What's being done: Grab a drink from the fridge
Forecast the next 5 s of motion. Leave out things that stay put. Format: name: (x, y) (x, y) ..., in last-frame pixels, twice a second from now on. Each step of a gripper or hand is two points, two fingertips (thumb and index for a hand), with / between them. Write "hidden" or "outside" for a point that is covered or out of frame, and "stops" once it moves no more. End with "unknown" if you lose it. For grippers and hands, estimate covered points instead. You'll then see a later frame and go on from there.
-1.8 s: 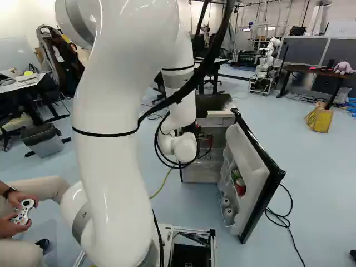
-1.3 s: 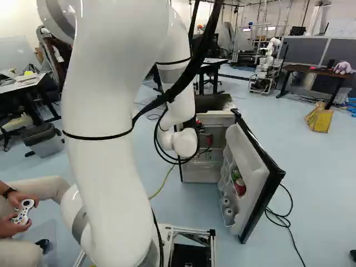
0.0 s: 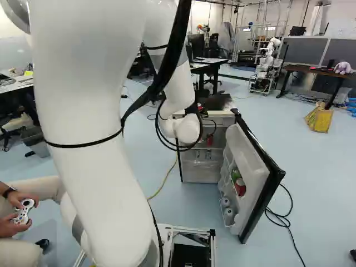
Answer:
red soda can: (198, 111) (200, 107) (201, 104) (203, 102) stops
robot gripper: (202, 109)/(193, 109) (204, 106)/(195, 106) (206, 102)/(196, 102) (207, 101)/(198, 101) (208, 101)/(200, 101) (211, 101)/(198, 101) (215, 101)/(194, 101) (217, 102)/(191, 102) (219, 105)/(190, 105) (225, 108)/(194, 106) (231, 113)/(201, 108)

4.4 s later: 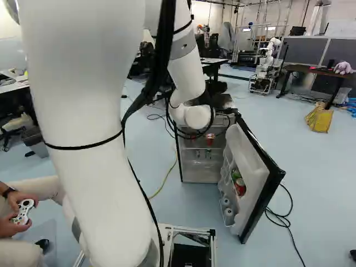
robot gripper: (223, 107)/(193, 106) (230, 112)/(200, 108) (235, 116)/(206, 111) (238, 120)/(210, 113) (243, 124)/(216, 115) (249, 129)/(223, 115) (256, 130)/(229, 114) (262, 131)/(235, 112) (266, 132)/(242, 110) (273, 137)/(250, 112) (283, 146)/(260, 119)

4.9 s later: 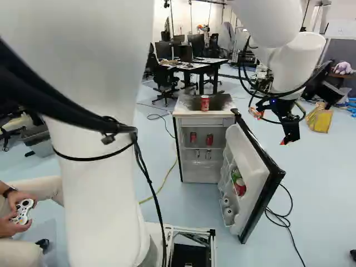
black mini fridge door: (250, 175) (250, 175) (250, 175) (250, 175) (250, 175) (250, 175) (250, 175) (248, 176) (242, 177) (239, 177) (236, 177)
robot gripper: (281, 144)/(259, 117) (289, 156)/(266, 125) (296, 167)/(274, 133) (299, 175)/(277, 139) (293, 177)/(273, 141) (287, 180)/(269, 144) (282, 182)/(264, 147) (279, 183)/(262, 149) (275, 182)/(259, 151) (270, 182)/(255, 149) (268, 180)/(252, 149)

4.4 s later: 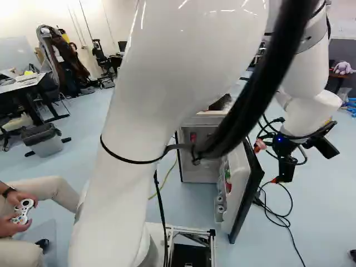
black mini fridge door: (239, 177) (236, 177) (233, 177) (231, 177) (227, 177) (224, 176) (220, 174) (217, 172) (214, 169) (210, 166) (208, 162)
robot gripper: (271, 182)/(255, 150) (269, 181)/(252, 149) (266, 180)/(249, 148) (264, 178)/(246, 147) (262, 177)/(245, 147) (262, 176)/(246, 147) (257, 175)/(241, 147) (248, 173)/(232, 146) (239, 171)/(224, 145) (230, 169)/(214, 144) (223, 166)/(206, 143)

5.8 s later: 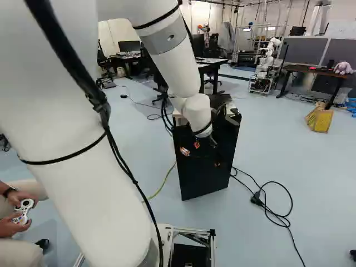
black mini fridge door: (206, 157) (206, 155) (206, 155) (206, 155) (206, 155) (206, 155) (206, 154) (206, 152) stops
robot gripper: (216, 165)/(196, 145) (215, 162)/(195, 146) (214, 157)/(195, 143) (214, 151)/(195, 139) (214, 148)/(195, 136) (213, 145)/(195, 133) (212, 141)/(194, 130) (211, 139)/(193, 128) (210, 136)/(193, 125) (208, 134)/(192, 124) (208, 133)/(191, 123)

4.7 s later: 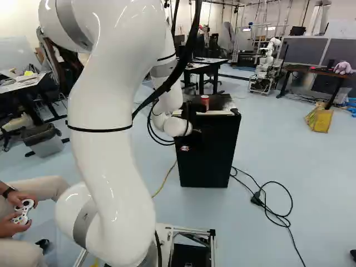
robot gripper: (208, 133)/(191, 123) (207, 133)/(190, 122) (207, 133)/(189, 123) (206, 129)/(185, 120) (205, 117)/(182, 111) (205, 107)/(181, 105) (209, 104)/(184, 103) (213, 103)/(187, 103) (216, 102)/(192, 102) (216, 101)/(196, 101) (211, 101)/(201, 101)
hand on the left: (21, 213)/(31, 222) (21, 213)/(31, 222) (22, 214)/(31, 222) (22, 213)/(31, 222) (21, 213)/(31, 222) (20, 212)/(31, 222) (18, 213)/(31, 222) (18, 213)/(31, 222) (18, 214)/(31, 222) (18, 219)/(31, 221) (18, 219)/(31, 221)

